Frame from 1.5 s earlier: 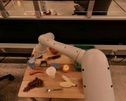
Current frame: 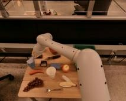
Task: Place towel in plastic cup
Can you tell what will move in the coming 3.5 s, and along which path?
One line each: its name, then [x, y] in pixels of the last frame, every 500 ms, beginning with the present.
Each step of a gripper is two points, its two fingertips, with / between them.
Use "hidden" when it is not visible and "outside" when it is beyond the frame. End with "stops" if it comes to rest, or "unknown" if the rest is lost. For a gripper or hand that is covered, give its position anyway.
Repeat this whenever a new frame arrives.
light blue towel: [31, 61] [28, 62] [28, 62] stops
robot's right gripper: [36, 58]/[32, 55] [32, 58]/[31, 57] [31, 58]/[30, 58] [31, 59]/[31, 58] [32, 59]/[32, 58] [34, 59]/[32, 58] [34, 60]/[31, 58] [37, 63]/[28, 56]

